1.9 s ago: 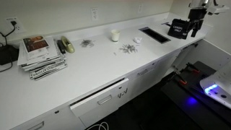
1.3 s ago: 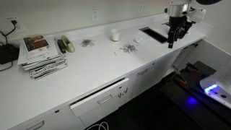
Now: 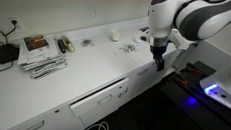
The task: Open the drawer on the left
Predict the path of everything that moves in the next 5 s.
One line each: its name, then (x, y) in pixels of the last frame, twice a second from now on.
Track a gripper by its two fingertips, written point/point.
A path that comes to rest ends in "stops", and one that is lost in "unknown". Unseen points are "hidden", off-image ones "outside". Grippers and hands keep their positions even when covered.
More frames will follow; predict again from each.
gripper: (154, 60)/(158, 71) (140, 79)/(147, 92) (133, 88)/(140, 104) (133, 88)/(140, 103) (130, 94)/(135, 107) (125, 93)/(127, 103) (122, 91)/(123, 99) (121, 92)/(122, 100) (114, 96)/(116, 102) (111, 94)/(112, 99) (111, 93)/(112, 98)

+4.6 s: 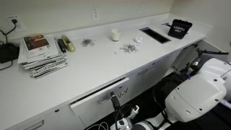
white-fronted wooden drawer: (100, 97) (100, 97) (100, 97) (100, 97) (101, 98) (102, 100) (105, 103) (109, 106) (111, 108) stops
crumpled white paper: hidden hidden hidden hidden hidden hidden (100, 93) (103, 98) (105, 104) stops
gripper: (111, 93)/(112, 99) (111, 93)/(112, 98) (109, 93)/(110, 99) (108, 93)/(109, 96) (109, 96)/(109, 97) (111, 100)/(111, 100) (118, 111)/(118, 112) (124, 122)/(124, 122) (129, 129)/outside outside outside

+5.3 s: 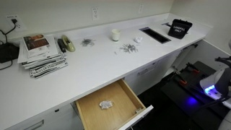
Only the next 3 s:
gripper: outside outside outside outside (140, 119)/outside (168, 99)/(167, 124) (181, 84)/(181, 107)

